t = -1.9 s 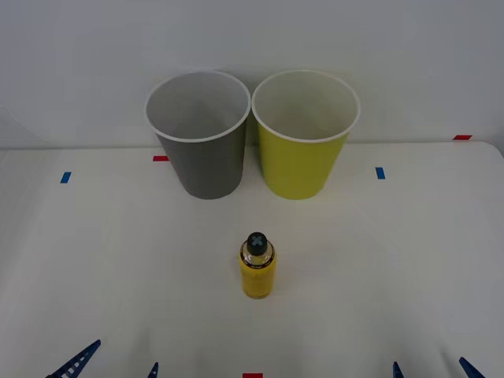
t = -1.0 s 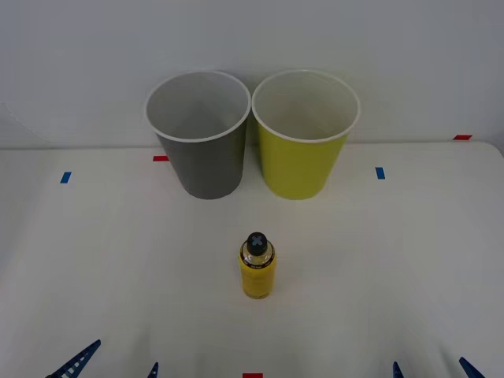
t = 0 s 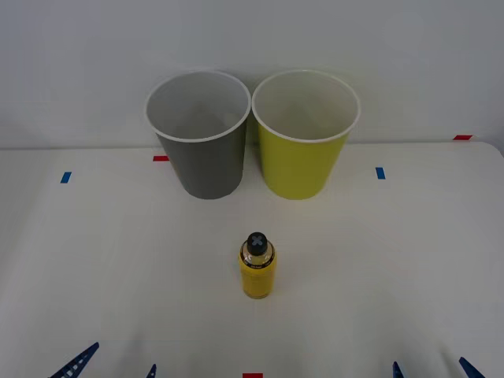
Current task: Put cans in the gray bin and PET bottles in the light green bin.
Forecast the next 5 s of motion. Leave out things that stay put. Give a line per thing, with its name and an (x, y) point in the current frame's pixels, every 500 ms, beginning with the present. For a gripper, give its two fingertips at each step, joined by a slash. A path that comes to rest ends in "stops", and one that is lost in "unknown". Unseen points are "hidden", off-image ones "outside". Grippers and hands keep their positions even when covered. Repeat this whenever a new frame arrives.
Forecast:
yellow PET bottle with black cap: (257, 267) (257, 267) (257, 267) (257, 267) (257, 267) (257, 267) (257, 267) (258, 267) (260, 267) (257, 262) (226, 226)
robot's left gripper: (152, 368)/(99, 347) (173, 332)/(121, 304) (212, 320)/(166, 283) (236, 307)/(194, 270) (257, 296)/(215, 261) (280, 286)/(238, 250) (291, 278)/(247, 243) (296, 266)/(253, 232) (284, 256)/(267, 243) (276, 255)/(267, 248) (250, 236)/(240, 229)

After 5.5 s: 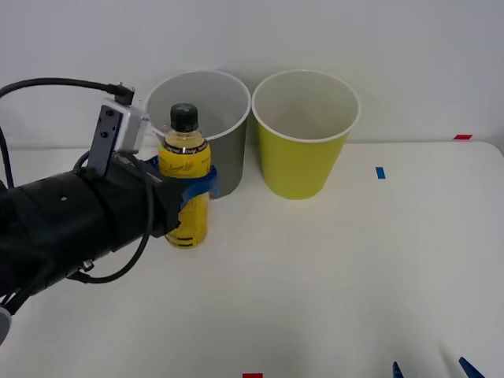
yellow PET bottle with black cap: (185, 180) (205, 134) (225, 89) (249, 49) (291, 33) (316, 29) (321, 40) (322, 46) (325, 46) (327, 47) (313, 110)
robot's left gripper: (208, 168)/(197, 162) (200, 130)/(188, 124) (234, 60)/(223, 57) (272, 29)/(261, 26) (312, 3)/outside (336, 7)/(324, 4) (336, 24)/(325, 21) (338, 31)/(328, 28) (340, 31)/(329, 28) (345, 27)/(334, 24) (366, 29)/(317, 17)

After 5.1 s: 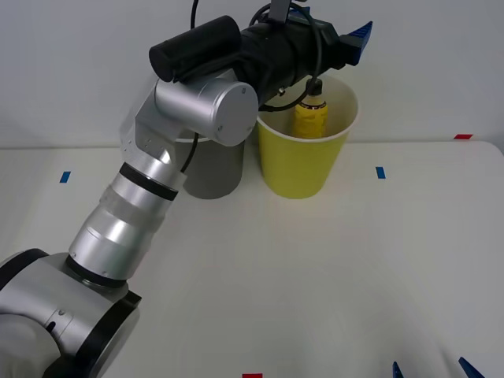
yellow PET bottle with black cap: (310, 127) (302, 146) (299, 159) (302, 159) (305, 156) (309, 152) (310, 149) (312, 147) stops
robot's left gripper: (367, 26)/(311, 12) (339, 26)/(284, 4) (277, 47)/(221, 19) (199, 84)/(138, 59) (166, 151)/(106, 131) (163, 174)/(105, 157) (115, 217)/(53, 207) (111, 286)/(49, 280) (118, 336)/(58, 329) (121, 358)/(61, 345) (132, 374)/(74, 353)

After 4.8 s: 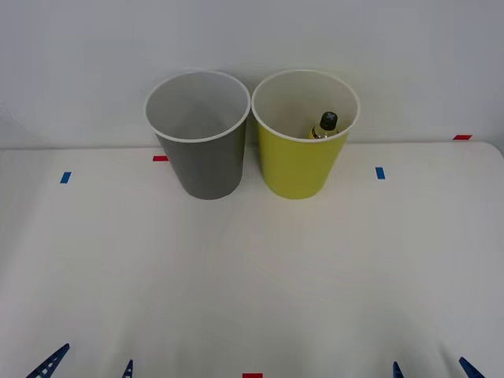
robot's left gripper: (129, 365)/(71, 349) outside/(78, 358) (134, 376)/(74, 359) stops

